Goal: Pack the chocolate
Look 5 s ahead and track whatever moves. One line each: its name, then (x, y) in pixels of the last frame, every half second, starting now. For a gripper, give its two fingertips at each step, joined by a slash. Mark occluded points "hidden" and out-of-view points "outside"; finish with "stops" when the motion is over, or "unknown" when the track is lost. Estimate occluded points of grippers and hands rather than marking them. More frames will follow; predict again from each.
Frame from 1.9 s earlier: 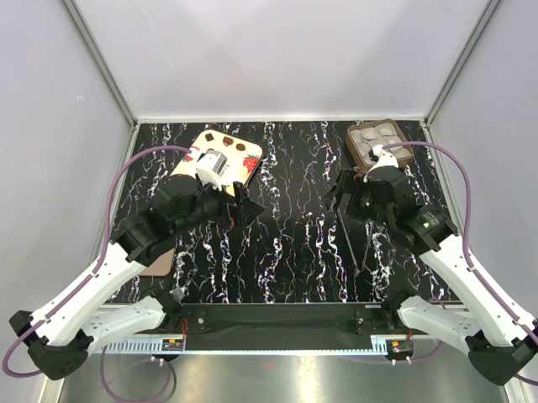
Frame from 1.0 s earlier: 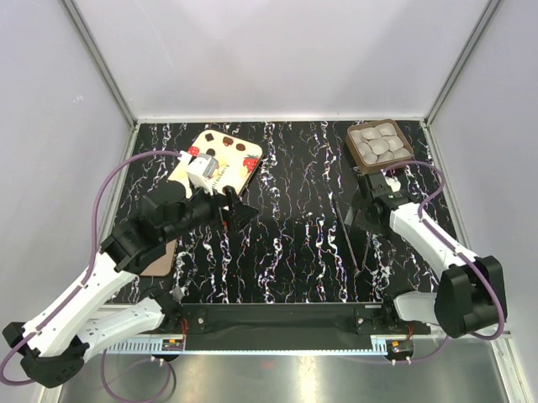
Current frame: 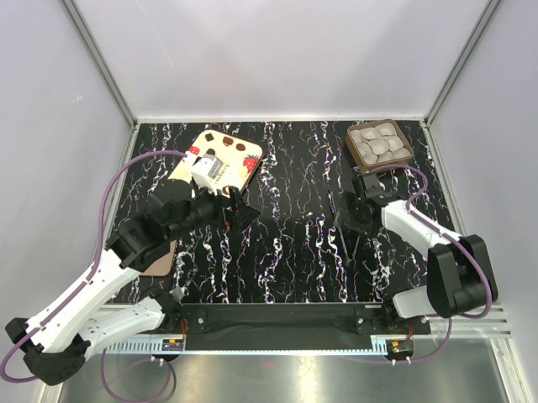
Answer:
metal tongs: (347, 225) (344, 214) (343, 210) (343, 210) (342, 210) (337, 209) (333, 208) (334, 208) (342, 201) (333, 196) (283, 172)
robot's left gripper: (235, 202)/(260, 212) (234, 202)/(259, 212) (234, 202)/(259, 211) (232, 201)/(258, 211) (234, 202)/(260, 211) (233, 201)/(258, 211) (231, 201)/(257, 211) (230, 201)/(256, 211) (226, 201)/(253, 208) (214, 197)/(243, 200) (194, 194)/(225, 195)
robot's right gripper: (337, 226)/(359, 234) (328, 212)/(350, 217) (333, 210)/(359, 217) (331, 214)/(356, 222) (332, 209)/(355, 215) (326, 211)/(349, 214) (322, 210)/(345, 213) (326, 214)/(344, 216) (331, 201)/(346, 202) (323, 200)/(337, 200) (270, 169)/(282, 168)

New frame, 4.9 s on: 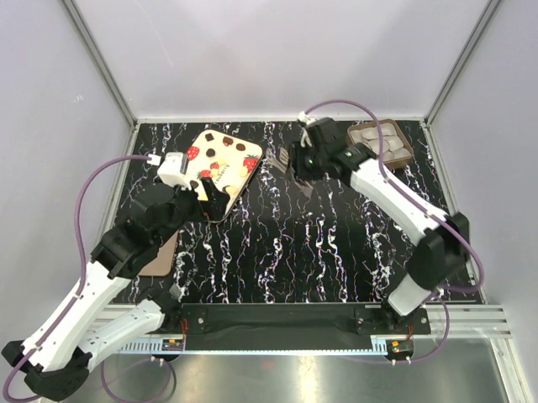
metal tongs: (290, 172) (262, 174) (254, 177) (251, 181) (250, 182) (260, 171) (306, 151) (372, 142) (385, 143) (387, 141) (387, 139)
white chocolate piece: (243, 171) (243, 171) (243, 171) (242, 171) (240, 170) (247, 157) (257, 143) hidden hidden hidden hidden
robot's left gripper: (198, 194)/(228, 195) (190, 201)/(221, 203) stops
robot's right gripper: (285, 178)/(297, 177) (253, 176)/(264, 174) (252, 184)/(263, 181) (248, 188)/(259, 185) (248, 187)/(255, 186) (250, 181)/(256, 180) (321, 144)/(327, 144) (371, 139)/(377, 141) (379, 143)/(385, 144) (385, 141)/(391, 142) (384, 139)/(392, 141)

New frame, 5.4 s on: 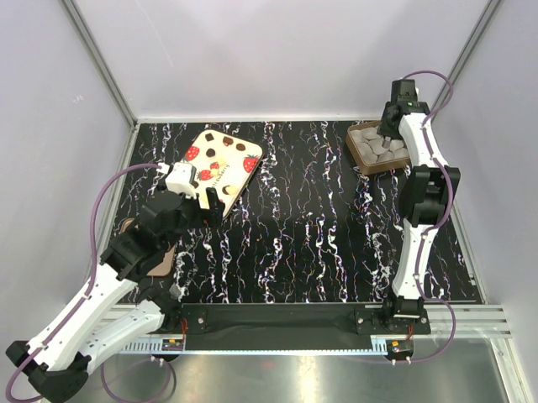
metal tongs: (387, 134) (317, 146) (257, 177) (241, 194) (245, 196) (247, 199) (261, 185) (318, 149) (370, 139) stops
white chocolate piece: (231, 190) (231, 190) (231, 190) (231, 190) (231, 190) (231, 190) (246, 176) (281, 144) hidden hidden hidden
robot's left gripper: (192, 200)/(224, 204) (184, 198)/(216, 201) (179, 198)/(211, 200) (179, 199)/(211, 200) (180, 199)/(212, 200) (180, 199)/(212, 200) (180, 199)/(212, 201) (183, 199)/(214, 201) (189, 200)/(220, 204) stops
robot's right gripper: (383, 136)/(392, 138) (316, 139)/(325, 139) (243, 188)/(253, 185) (241, 200)/(251, 195) (246, 205)/(256, 200) (248, 207)/(256, 203) (251, 201)/(258, 197) (336, 143)/(344, 143) (367, 137)/(375, 138) (371, 139)/(379, 140) (368, 143)/(378, 145)

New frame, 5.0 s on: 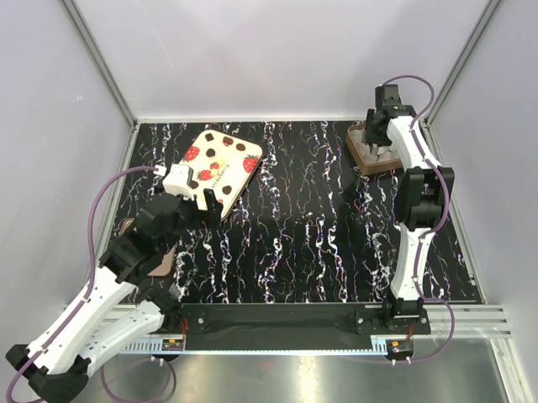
metal tongs: (373, 141) (370, 132) (288, 166) (239, 188) (241, 196) (243, 199) (245, 196) (284, 170) (356, 139) (369, 144) (365, 147)
dark chocolate piece: (226, 190) (226, 190) (226, 190) (226, 190) (226, 190) (226, 189) (228, 186) (272, 158) (349, 124) (364, 133) (359, 137)
robot's right gripper: (368, 143)/(378, 145) (364, 132)/(376, 134) (261, 165)/(273, 162) (240, 196)/(251, 191) (242, 203)/(253, 197) (243, 205)/(251, 200) (244, 204)/(251, 200) (273, 174)/(280, 171) (360, 143)/(368, 144) (366, 147)/(374, 149) (360, 150)/(369, 152)

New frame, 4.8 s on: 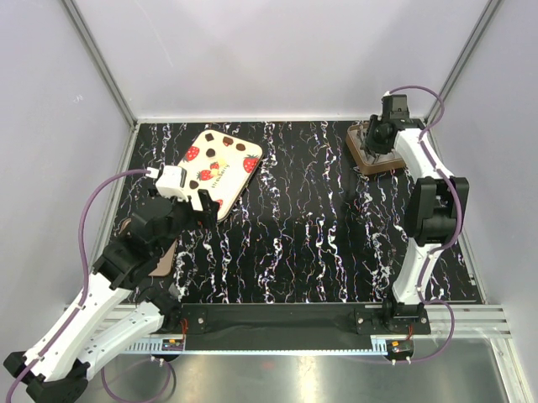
metal tongs: (367, 145) (364, 147) (356, 140) (291, 144) (260, 172) (229, 200) (227, 205) (226, 202) (296, 169) (381, 140) (389, 151)
white chocolate piece: (208, 191) (208, 191) (208, 191) (208, 191) (208, 191) (208, 191) (208, 191) (208, 188) (285, 153) (379, 120) hidden
robot's right gripper: (362, 148)/(370, 150) (359, 149)/(368, 152) (359, 141)/(369, 144) (283, 150)/(294, 150) (230, 206)/(241, 202) (225, 212)/(235, 206) (227, 215)/(233, 211) (229, 211)/(234, 207) (304, 148)/(310, 148) (378, 145)/(384, 146) (388, 153)/(394, 155)

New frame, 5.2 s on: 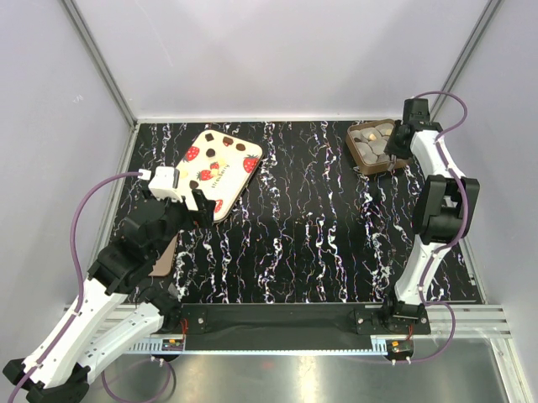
metal tongs: (393, 155) (393, 155) (393, 150) (387, 144) (308, 164) (237, 200) (227, 213) (224, 215) (226, 218) (233, 222) (235, 212)
robot's left gripper: (183, 198)/(215, 201) (184, 198)/(215, 201) (184, 199)/(216, 201) (184, 198)/(215, 201) (181, 198)/(213, 200) (181, 198)/(212, 200) (181, 197)/(212, 200) (181, 197)/(212, 200) (181, 197)/(212, 200) (181, 197)/(212, 200) (182, 188)/(213, 185)
robot's right gripper: (389, 154)/(395, 156) (388, 153)/(396, 155) (390, 153)/(398, 156) (389, 148)/(399, 151) (292, 159)/(302, 158) (230, 215)/(240, 211) (223, 219)/(234, 215) (221, 217)/(231, 213) (221, 228)/(232, 224) (231, 228)/(238, 224) (231, 215)/(238, 211)

